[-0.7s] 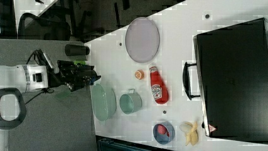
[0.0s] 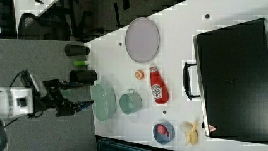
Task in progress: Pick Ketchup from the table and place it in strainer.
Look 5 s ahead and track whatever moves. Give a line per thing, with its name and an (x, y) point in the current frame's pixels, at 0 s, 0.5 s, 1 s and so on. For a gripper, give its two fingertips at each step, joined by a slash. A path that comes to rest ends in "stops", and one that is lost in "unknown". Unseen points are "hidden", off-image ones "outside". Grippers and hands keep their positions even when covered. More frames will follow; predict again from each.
red ketchup bottle: (158, 86) (158, 86) (158, 86) (158, 86) (158, 84) (153, 83) (132, 79) (105, 82) (82, 88) (91, 96) (101, 104)
black robot gripper: (86, 84)/(94, 101) (109, 85)/(115, 96) (132, 86)/(137, 91) (150, 83)/(155, 84) (154, 85)/(159, 86) (153, 86)/(158, 88) (133, 85)/(139, 87) (107, 88)/(113, 90) (83, 95)/(89, 96) (88, 101)/(94, 102) (93, 107)/(98, 109)

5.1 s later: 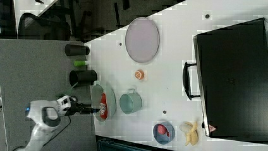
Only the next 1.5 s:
black robot gripper: (95, 108)/(100, 110) (97, 100)/(103, 109) (99, 92)/(106, 108) (101, 86)/(108, 107)

